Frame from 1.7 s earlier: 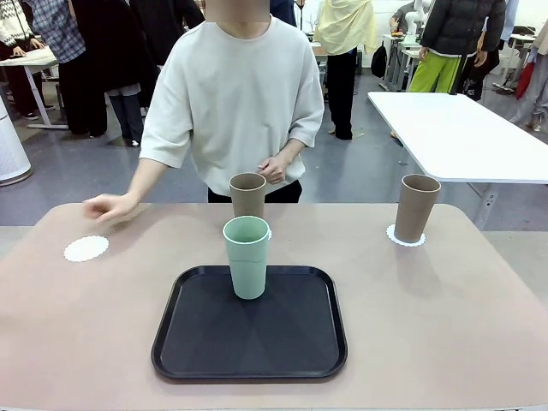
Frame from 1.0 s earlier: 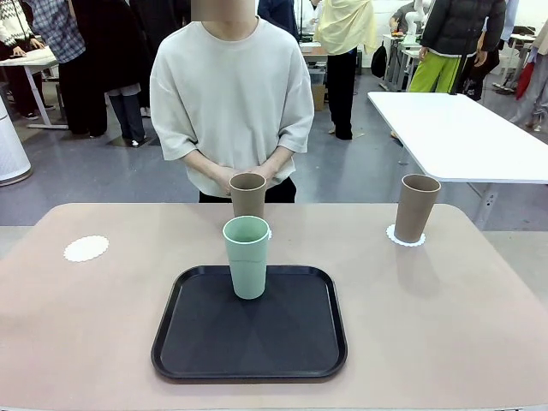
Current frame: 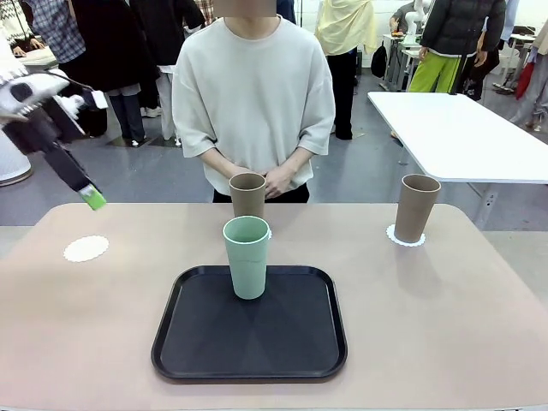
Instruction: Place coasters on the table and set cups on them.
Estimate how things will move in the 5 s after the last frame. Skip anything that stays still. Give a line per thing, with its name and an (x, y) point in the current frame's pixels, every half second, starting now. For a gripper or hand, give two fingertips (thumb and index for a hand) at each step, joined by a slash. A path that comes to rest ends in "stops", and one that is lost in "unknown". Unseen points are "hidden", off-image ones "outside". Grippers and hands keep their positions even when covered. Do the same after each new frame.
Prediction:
human hand on the left: (254, 172)/(259, 187) (235, 193)/(236, 208) (217, 214)/(213, 229) stops
human hand on the right: (259, 174)/(256, 189) (286, 194)/(286, 210) (313, 215)/(316, 230) stops
robot's left gripper: (90, 202)/(87, 197) (141, 232)/(142, 208) (165, 248)/(164, 218) (165, 246)/(164, 216) (165, 248)/(165, 218) (179, 248)/(184, 217) (199, 267)/(203, 238) (201, 262)/(210, 237) (205, 271)/(216, 243) (206, 272)/(216, 245) (214, 277)/(222, 252)

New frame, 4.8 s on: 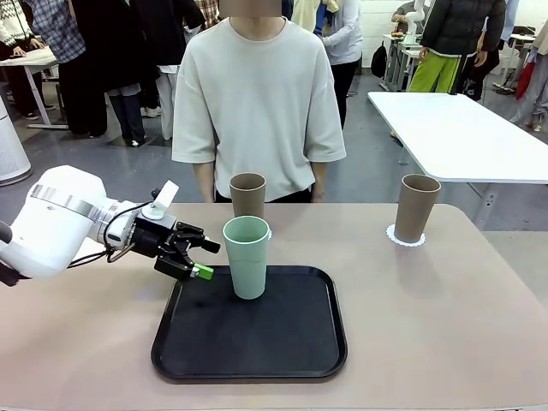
robot's left gripper: (211, 274)/(219, 249) (215, 281)/(225, 256) (219, 281)/(231, 257) (225, 285)/(236, 261) (227, 285)/(240, 260) (229, 282)/(242, 257) (234, 278)/(245, 253) (238, 276)/(249, 252) (244, 281)/(256, 256) (259, 278)/(264, 267) (254, 282)/(264, 260)

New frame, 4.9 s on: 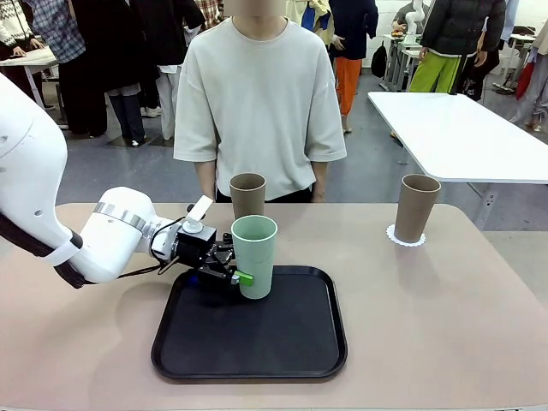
light green cup: (254, 256) (243, 244) (158, 188) (127, 176) (130, 178) (91, 171) (67, 170) (64, 177) (61, 184) (60, 192) (60, 203)
robot's left gripper: (261, 275)/(265, 268) (245, 272)/(258, 252) (169, 221)/(186, 203) (129, 201)/(145, 185) (133, 205)/(149, 188) (93, 185)/(111, 168) (64, 194)/(78, 178) (62, 206)/(75, 190) (65, 210)/(78, 194) (64, 215)/(79, 198) (58, 229)/(74, 209)

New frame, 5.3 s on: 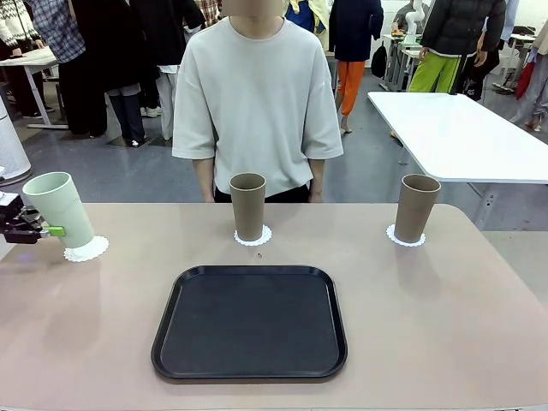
light green cup: (60, 209) (76, 213) (76, 214) (74, 215) stops
robot's left gripper: (64, 231)/(79, 212) (82, 234)/(94, 216) (79, 234)/(91, 217) (77, 236)/(89, 219) (78, 237)/(90, 220) (74, 241)/(89, 222) (74, 244)/(88, 224) (74, 251)/(89, 232) (64, 249)/(79, 230) (50, 245)/(64, 224) outside/(12, 191)

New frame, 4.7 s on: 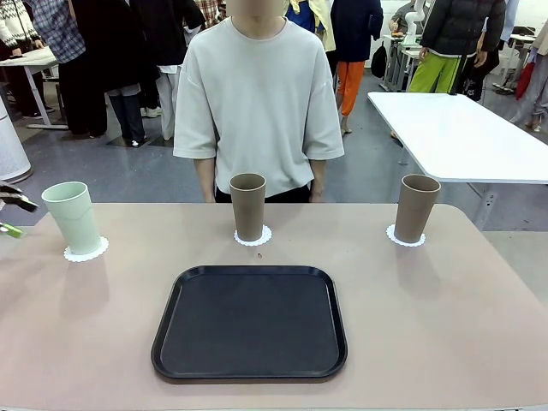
robot's left gripper: (32, 238)/(47, 215) outside outside outside outside outside outside outside/(0, 201) outside outside outside

